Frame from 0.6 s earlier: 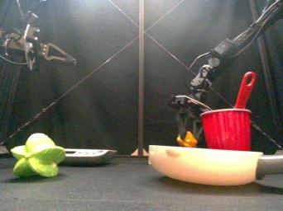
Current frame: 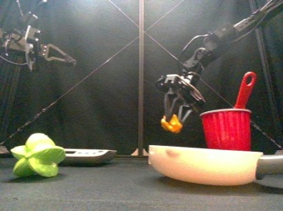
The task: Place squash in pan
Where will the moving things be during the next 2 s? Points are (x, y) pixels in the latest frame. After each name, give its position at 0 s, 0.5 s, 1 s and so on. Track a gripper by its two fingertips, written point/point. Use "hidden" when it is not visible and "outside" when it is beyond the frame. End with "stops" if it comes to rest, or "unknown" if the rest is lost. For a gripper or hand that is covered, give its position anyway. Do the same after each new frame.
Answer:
yellow-orange squash: (172, 124) (159, 108) (184, 111) (189, 123) (196, 142)
right gripper: (168, 122)/(180, 125) (157, 103)/(169, 108) (187, 106)/(188, 110) (193, 119)/(191, 121) (207, 129)/(194, 130)

